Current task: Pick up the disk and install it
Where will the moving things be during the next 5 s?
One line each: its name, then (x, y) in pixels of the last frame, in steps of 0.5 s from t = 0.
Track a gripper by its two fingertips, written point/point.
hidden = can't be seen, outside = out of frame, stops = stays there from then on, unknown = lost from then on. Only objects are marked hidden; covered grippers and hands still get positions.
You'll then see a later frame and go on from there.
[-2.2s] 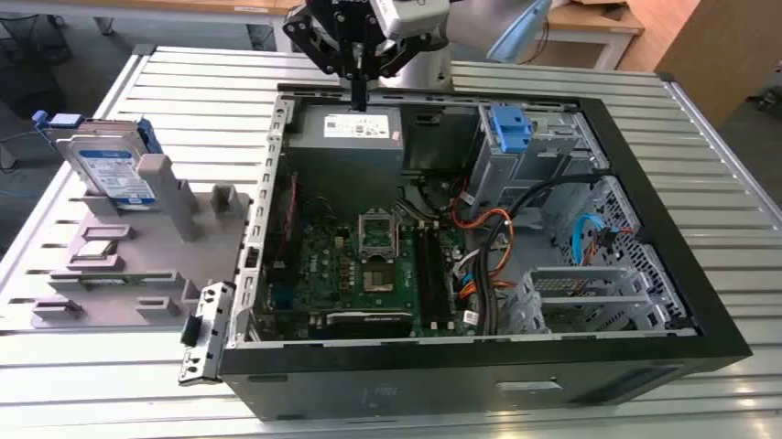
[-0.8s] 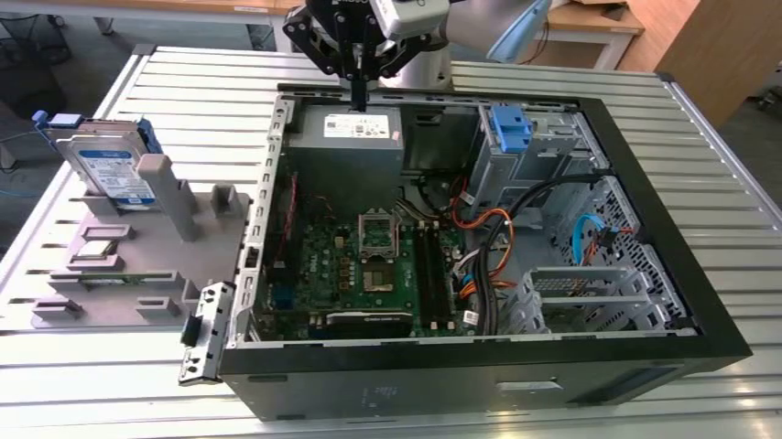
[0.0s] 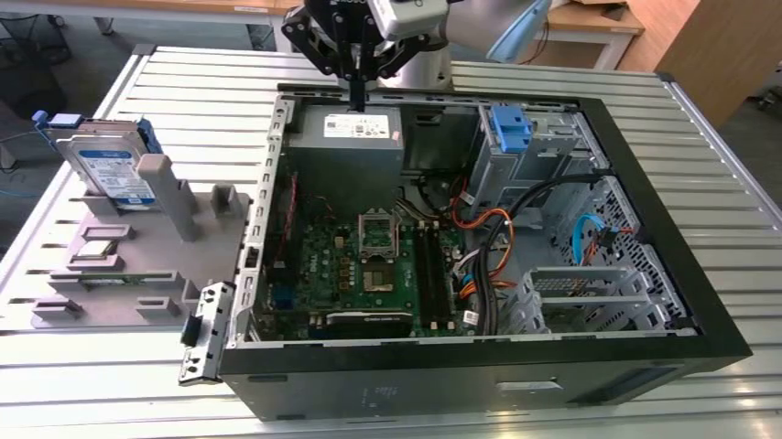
gripper: (361, 110)/(360, 110) (354, 111)/(353, 111) (347, 111)/(346, 111) (339, 111)/(339, 111) (331, 111)/(331, 111) (325, 111)/(325, 111) (321, 111)/(321, 111) (316, 112)/(316, 112) (311, 112)/(310, 112) (303, 112)/(303, 112) (298, 112)/(297, 112)

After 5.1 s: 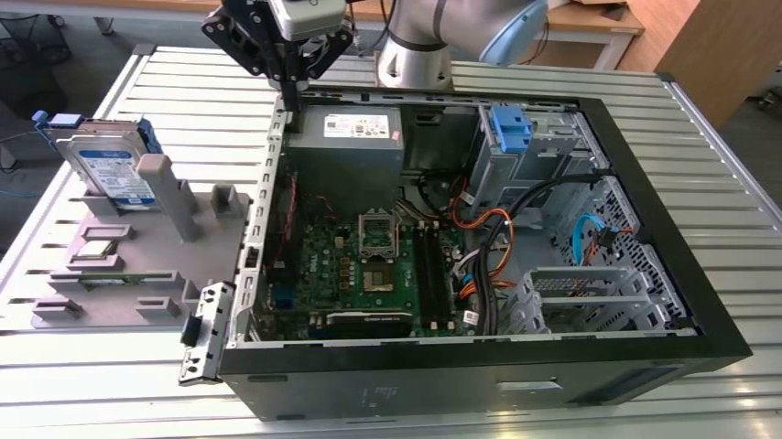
gripper: (298, 112)/(297, 112) (297, 112)/(296, 112) (294, 112)/(294, 112) (291, 112)/(290, 112) (289, 113)/(288, 112) (284, 113)/(283, 113) (278, 113)/(278, 113) (271, 113)/(270, 113) (262, 113)/(262, 113) (253, 114)/(253, 114) (243, 114)/(243, 114)

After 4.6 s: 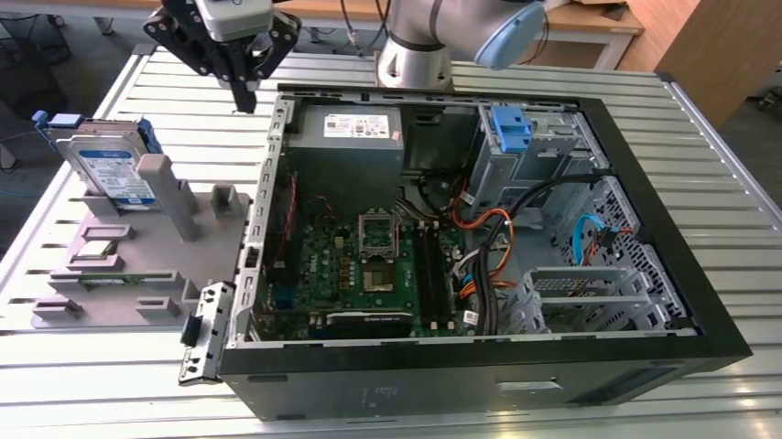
gripper: (252, 114)/(251, 114) (241, 114)/(241, 114) (231, 114)/(231, 114) (227, 114)/(226, 114) (226, 114)/(226, 114) (225, 114)/(224, 114) (217, 114)/(216, 114) (207, 115)/(207, 115) (198, 115)/(198, 115) (187, 115)/(186, 115) (173, 115)/(172, 115)

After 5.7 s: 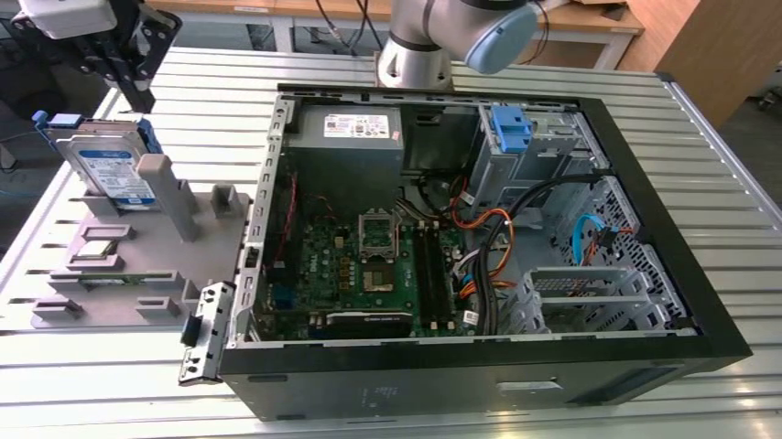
gripper: (150, 116)/(149, 116) (134, 116)/(134, 116) (125, 115)/(125, 115) (119, 113)/(118, 113) (111, 109)/(111, 109) (105, 107)/(104, 107) (103, 107)/(102, 107) (102, 107)/(102, 107) (103, 111)/(102, 111) (103, 116)/(102, 116) (102, 117)/(101, 117)

